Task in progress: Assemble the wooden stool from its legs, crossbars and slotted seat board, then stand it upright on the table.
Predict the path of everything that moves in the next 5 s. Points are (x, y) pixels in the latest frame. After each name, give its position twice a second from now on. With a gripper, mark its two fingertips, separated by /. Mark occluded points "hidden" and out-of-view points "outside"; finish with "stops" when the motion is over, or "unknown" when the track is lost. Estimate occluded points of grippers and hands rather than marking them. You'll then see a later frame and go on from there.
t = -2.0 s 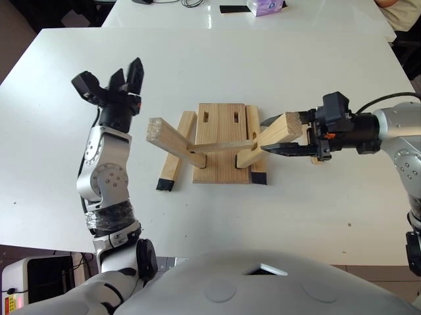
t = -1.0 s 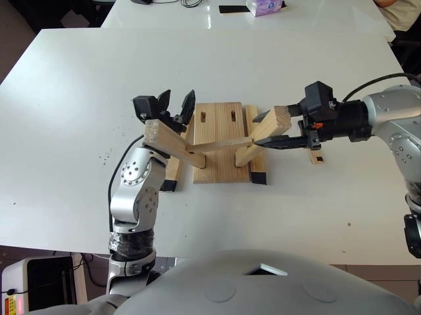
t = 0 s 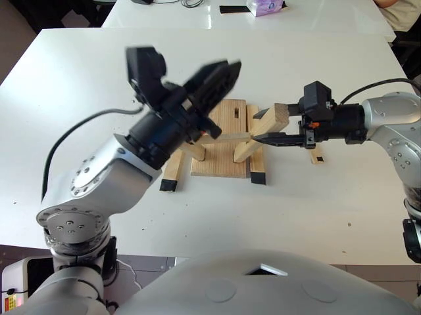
wooden stool seat with two attached legs and crossbar: (220, 136) (219, 134) (217, 132) (217, 131) (218, 132) (220, 133) (223, 135) (228, 136) stops
slotted wooden leg with black tip: (256, 144) (255, 144) (255, 144) (255, 144) (255, 144) (256, 144) (259, 145) (266, 145) (266, 145) (266, 145) (270, 144)
left gripper: (227, 60)/(241, 62) (228, 51)/(241, 53) (229, 43)/(241, 45) (227, 41)/(237, 45) (210, 71)/(218, 74) (194, 101)/(200, 104) (179, 124)/(184, 127) (158, 120)/(163, 121) (134, 115)/(138, 114) (113, 111)/(117, 110) (162, 118)/(166, 119)
right gripper: (253, 117)/(251, 138) (252, 115)/(250, 135) (251, 113)/(249, 133) (250, 111)/(248, 131) (251, 111)/(249, 132) (251, 112)/(250, 132) (253, 111)/(251, 133) (280, 108)/(273, 130) (310, 108)/(303, 120) (327, 109)/(324, 110) (292, 113)/(289, 116)

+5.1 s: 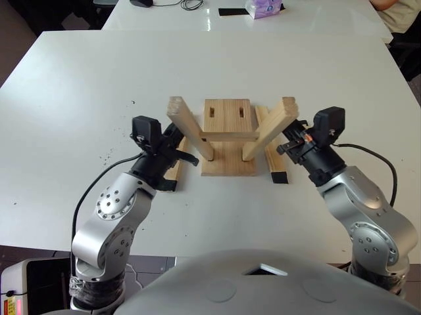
wooden stool seat with two attached legs and crossbar: (230, 135) (223, 136) (223, 136) (223, 136) (223, 136) (223, 135) (224, 135) (215, 139) (210, 137) (207, 130) (208, 129)
slotted wooden leg with black tip: (177, 151) (177, 151) (177, 151) (177, 151) (177, 151) (177, 151) (177, 151) (177, 151) (171, 147) (163, 142) (163, 142)
slotted wooden leg with black tip: (272, 144) (272, 144) (272, 144) (272, 144) (272, 144) (272, 144) (272, 144) (272, 145) (283, 155) stops
left gripper: (179, 120)/(184, 122) (166, 114)/(170, 116) (182, 43)/(190, 43) (195, 25)/(203, 26) outside (137, 110)/(140, 112) (192, 145)/(194, 147) (205, 153)/(207, 155) (197, 132)/(199, 135) (185, 126)/(188, 128) (194, 176)/(196, 178)
right gripper: (280, 114)/(277, 117) (300, 96)/(298, 98) (269, 37)/(266, 40) (243, 38)/(240, 43) outside (292, 58)/(290, 62) (252, 116)/(250, 119) (231, 148)/(230, 151) (232, 152)/(231, 155) (249, 116)/(248, 118) (251, 105)/(250, 107)

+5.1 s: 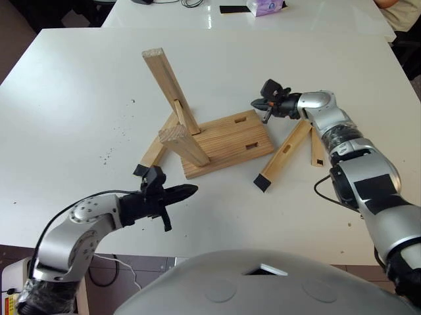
wooden stool seat with two attached legs and crossbar: (209, 129) (207, 123) (202, 115) (209, 113) (222, 113) (226, 114) stops
short wooden crossbar: (317, 144) (317, 144) (317, 144) (317, 144) (317, 144) (317, 144) (317, 144) (316, 144) (316, 144) (310, 143) (320, 93)
left gripper: (196, 186)/(198, 188) (205, 169)/(207, 172) (198, 156)/(200, 157) (192, 144)/(194, 146) (196, 133)/(197, 136) (184, 123)/(187, 125) (169, 112)/(172, 114) (130, 67)/(132, 67) (128, 78)/(130, 78) (132, 77)/(134, 77) (138, 66)/(140, 66)
right gripper: (252, 102)/(251, 104) (247, 110)/(247, 112) (250, 118)/(249, 121) (251, 139)/(250, 143) (244, 158)/(244, 162) (259, 144)/(258, 147) (280, 121)/(279, 123) (317, 130)/(303, 135) (325, 147)/(307, 151) (317, 154)/(305, 156) (325, 112)/(314, 112)

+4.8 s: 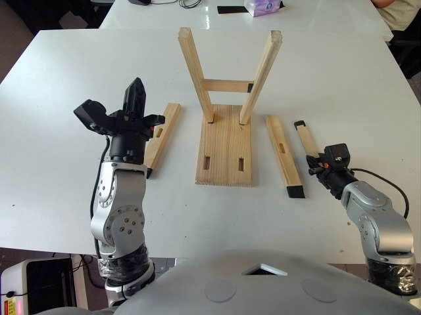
slotted wooden leg with black tip: (159, 139) (159, 139) (159, 139) (159, 139) (159, 139) (159, 139) (159, 139) (159, 139) (159, 139) (159, 139) (171, 141)
short wooden crossbar: (307, 142) (338, 21) (308, 33) (277, 45) (247, 58) (241, 84) (236, 111) (202, 118) (160, 122) (119, 127) (150, 128)
left gripper: (137, 78)/(139, 77) (139, 48)/(142, 48) (171, 47)/(175, 53) (203, 46)/(209, 58) (234, 45)/(242, 63) (239, 67)/(245, 84) (243, 88)/(248, 104) (209, 98)/(214, 112) (167, 107)/(172, 119) (124, 116)/(130, 125) (155, 115)/(160, 126)
right gripper: (316, 154)/(306, 156) (338, 49)/(326, 46) (313, 63)/(303, 67) (288, 76)/(280, 88) (262, 90)/(257, 108) (258, 107)/(256, 125) (254, 124)/(255, 141) (257, 120)/(256, 137) (260, 114)/(257, 130) (263, 108)/(259, 123) (264, 105)/(260, 120)

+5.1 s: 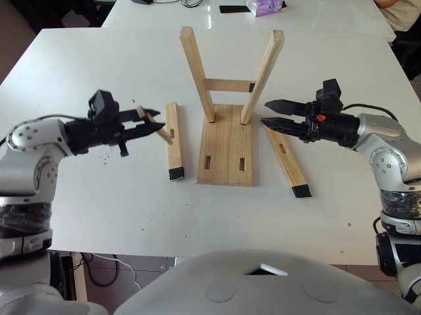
short wooden crossbar: (155, 125) (155, 114) (159, 117) (162, 122) (164, 129) (166, 127) (164, 125) (163, 117) stops
left gripper: (160, 113)/(166, 124) (160, 103)/(165, 114) (165, 106)/(168, 117) (170, 112)/(172, 123) (172, 120)/(174, 131) (174, 117)/(176, 128) (171, 115)/(173, 125) (164, 107)/(168, 118) (137, 97)/(147, 111) (117, 52)/(134, 53) (112, 30)/(133, 23)
right gripper: (264, 104)/(261, 119) (261, 101)/(257, 116) (262, 104)/(258, 118) (259, 105)/(254, 120) (257, 107)/(252, 122) (254, 109)/(249, 123) (254, 110)/(248, 123) (255, 108)/(249, 120) (260, 115)/(253, 125) (259, 108)/(250, 118) (257, 103)/(248, 112)

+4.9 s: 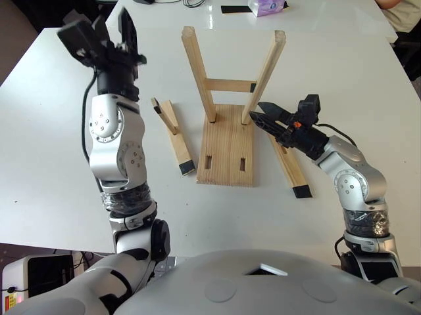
slotted wooden leg with black tip: (178, 138) (178, 138) (179, 137) (179, 137) (178, 138) (178, 138) hidden hidden hidden hidden (249, 38)
short wooden crossbar: (164, 116) (165, 116) (168, 114) (169, 114) (164, 116) (165, 116) hidden hidden hidden hidden (234, 6)
left gripper: (101, 15)/(124, 7) (127, 54)/(145, 47) (122, 82)/(139, 74) (145, 139)/(161, 134) (176, 141)/(191, 137) (179, 144)/(191, 140) outside outside outside (171, 19)/(198, 31) (213, 59)/(229, 89)
right gripper: (258, 103)/(249, 112) (255, 103)/(246, 112) (256, 105)/(247, 114) (258, 109)/(249, 118) (253, 111)/(245, 120) (252, 106)/(243, 115) (274, 65)/(262, 71) (296, 24)/(281, 27) (287, 0)/(272, 0) (261, 5)/(252, 13) (282, 7)/(284, 19)

